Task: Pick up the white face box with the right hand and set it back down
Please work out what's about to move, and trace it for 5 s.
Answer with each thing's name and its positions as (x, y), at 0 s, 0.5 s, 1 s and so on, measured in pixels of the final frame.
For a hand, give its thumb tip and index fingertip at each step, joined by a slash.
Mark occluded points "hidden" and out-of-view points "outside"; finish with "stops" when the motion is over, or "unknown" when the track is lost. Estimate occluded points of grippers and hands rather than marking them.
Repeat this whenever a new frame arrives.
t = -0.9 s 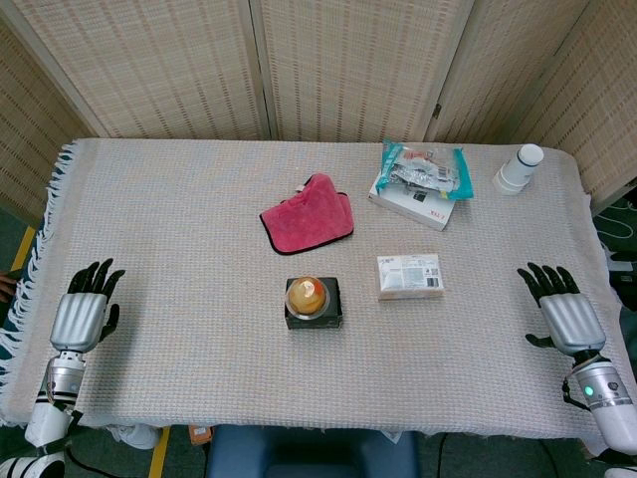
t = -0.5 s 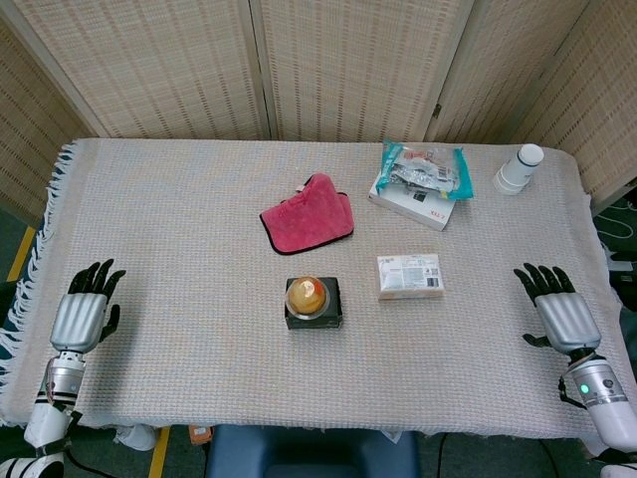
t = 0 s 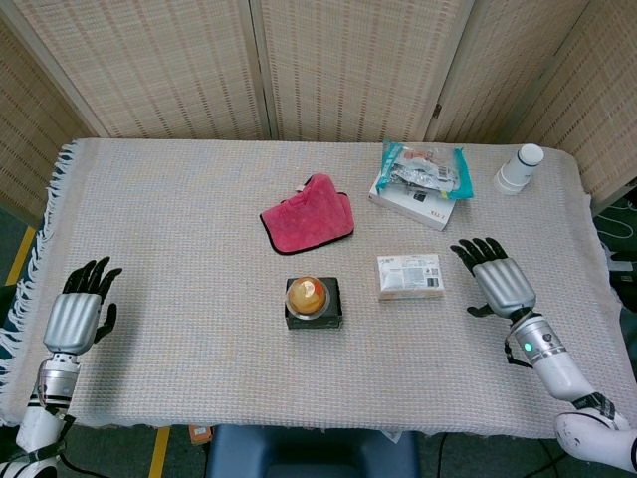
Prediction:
white Face tissue box: (409, 276) (409, 276) (409, 276) (411, 278) (408, 271) (414, 257) (426, 257) (424, 269) (430, 270) stops
right robot hand: (467, 310)/(450, 247) (421, 308)/(401, 249) (403, 306)/(383, 252) (395, 305)/(380, 259) (390, 294)/(386, 250) (401, 273)/(408, 228) (420, 266)/(432, 223) (421, 280)/(428, 236) (428, 284)/(431, 237) (432, 285)/(433, 233) (436, 287)/(438, 224)

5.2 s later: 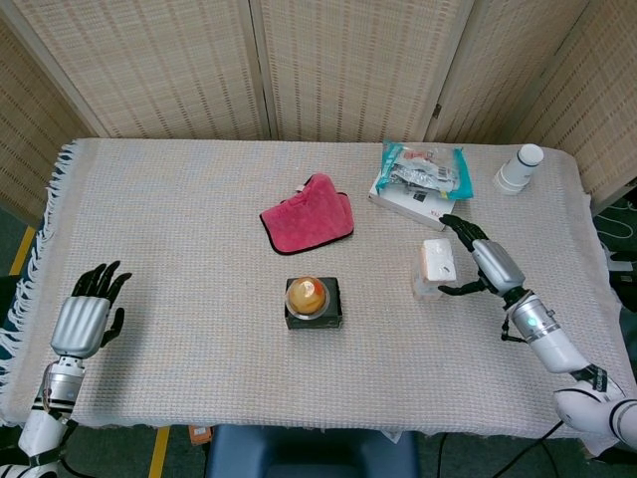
white Face tissue box: (434, 269) (434, 269) (434, 269) (434, 269) (433, 266) (428, 251) (419, 233) (401, 253) (405, 260) (410, 265) (410, 265)
right robot hand: (438, 288)/(439, 219) (445, 290)/(436, 222) (438, 287)/(428, 227) (435, 282)/(424, 231) (433, 278)/(426, 235) (430, 264)/(428, 220) (432, 247)/(439, 203) (417, 266)/(421, 225) (424, 279)/(426, 230) (429, 294)/(427, 233) (458, 317)/(453, 252)

